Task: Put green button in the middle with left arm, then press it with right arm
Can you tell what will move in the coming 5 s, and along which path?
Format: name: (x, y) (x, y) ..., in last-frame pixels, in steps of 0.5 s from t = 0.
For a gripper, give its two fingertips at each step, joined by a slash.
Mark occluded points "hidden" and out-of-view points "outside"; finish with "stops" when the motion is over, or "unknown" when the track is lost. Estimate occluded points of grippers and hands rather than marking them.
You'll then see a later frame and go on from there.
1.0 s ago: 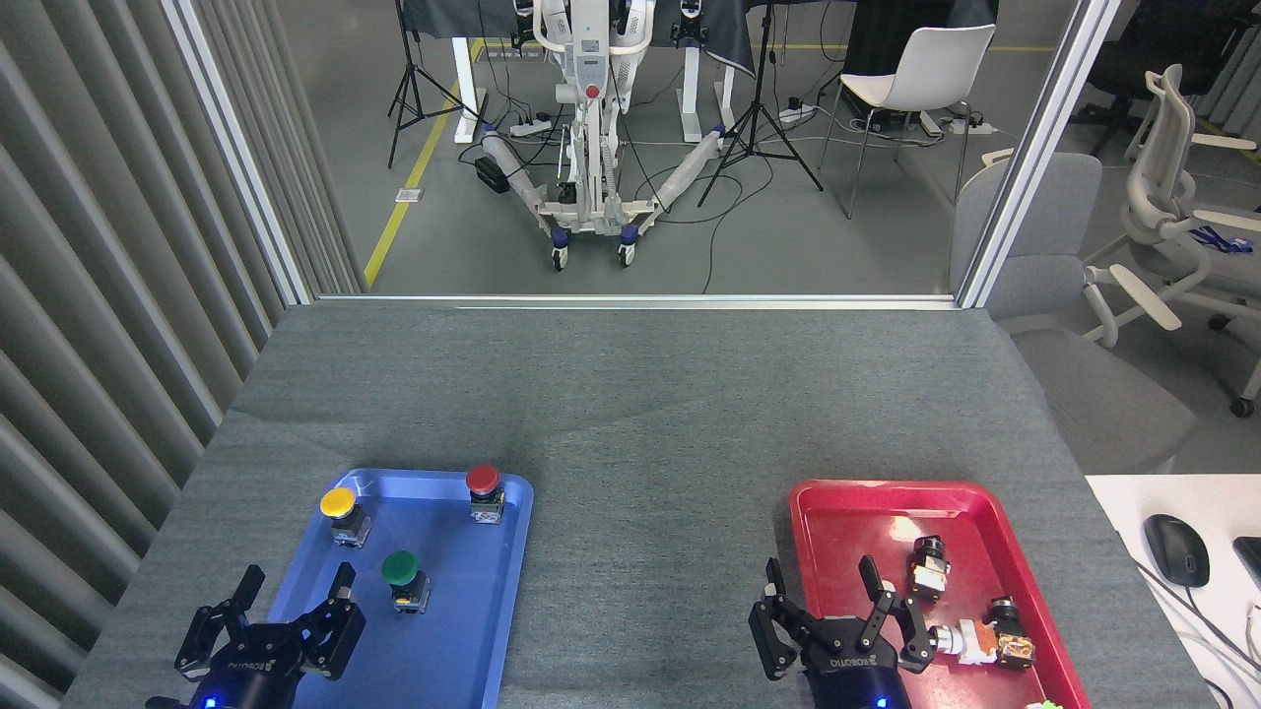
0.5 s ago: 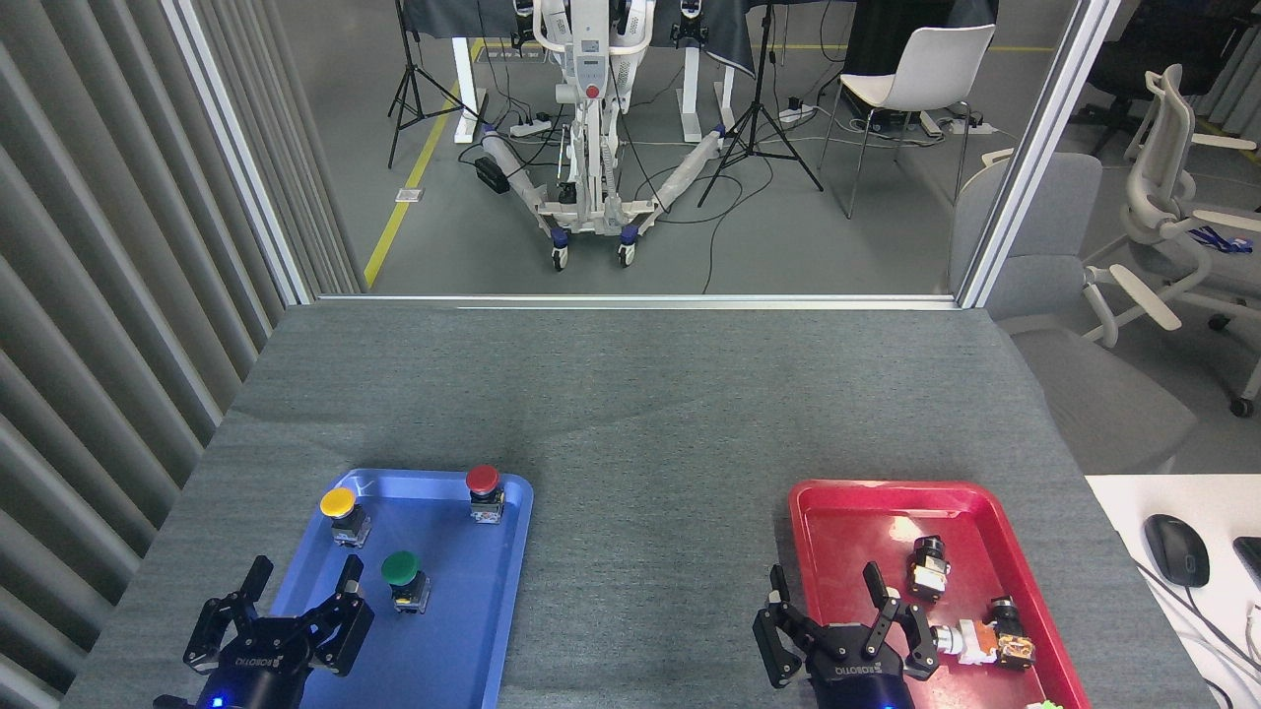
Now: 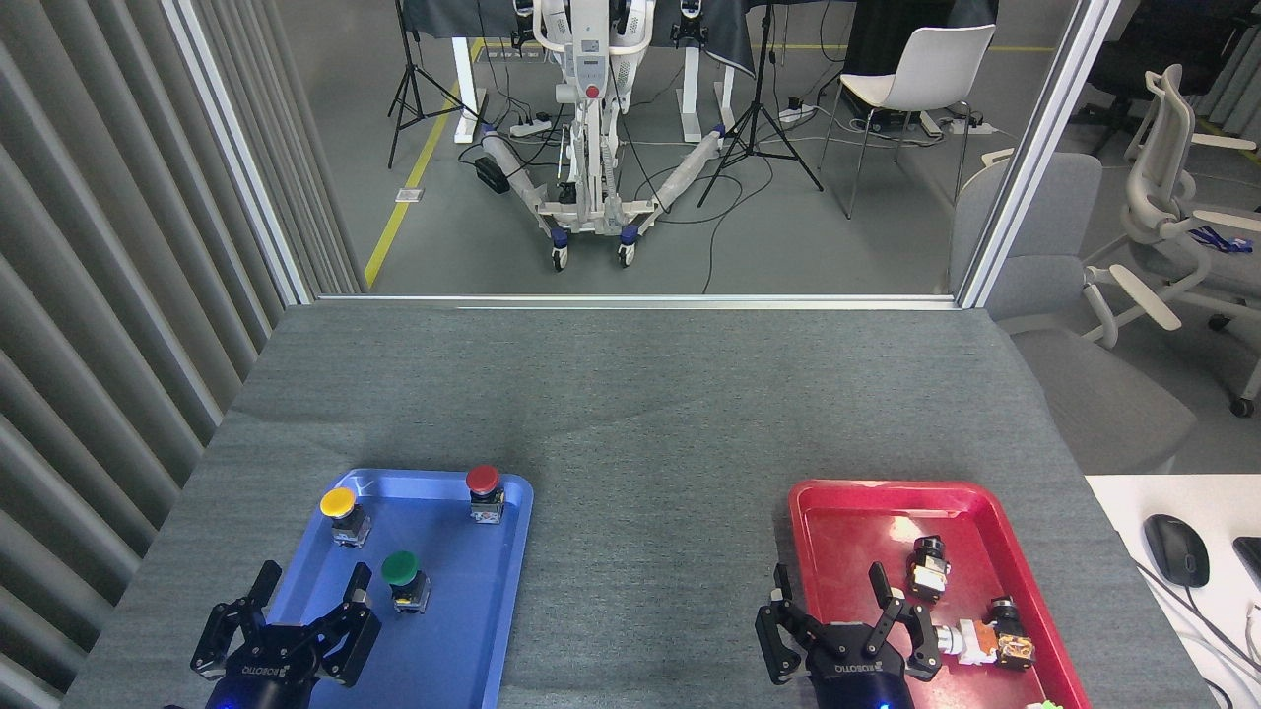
green push button: (406, 581) (406, 581) (406, 581) (406, 581) (406, 581) (406, 581) (406, 581) (408, 577) (537, 535) (667, 564) (676, 567)
robot's left gripper: (274, 556)/(358, 557) (276, 561)/(358, 561) (276, 568)/(357, 568) (283, 574)/(362, 573) (307, 596)/(382, 596) (354, 598)/(425, 605) (386, 579)/(435, 584) (409, 566)/(409, 566) (540, 522)/(540, 522) (677, 556)/(677, 556) (663, 541)/(700, 576)

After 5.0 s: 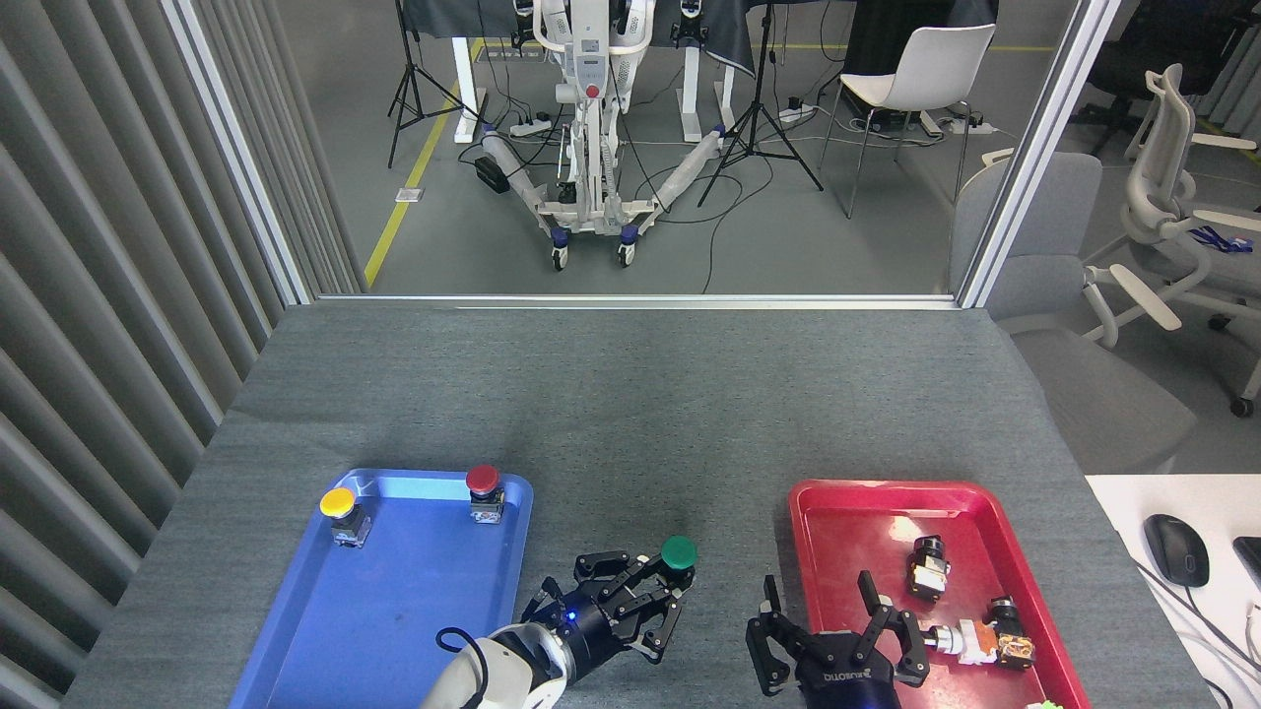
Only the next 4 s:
robot's left gripper: (661, 541)/(700, 577) (648, 531)/(703, 577) (502, 506)/(576, 537) (280, 608)/(371, 603) (269, 612)/(358, 601) (268, 611)/(357, 600) (268, 612)/(357, 601) (280, 606)/(368, 599) (281, 607)/(369, 600)
robot's right gripper: (857, 571)/(773, 577) (851, 577)/(767, 583) (778, 569)/(750, 572) (700, 555)/(699, 555) (673, 553)/(672, 553) (669, 563)/(664, 564) (721, 518)/(641, 532) (835, 546)/(749, 543) (884, 568)/(794, 565)

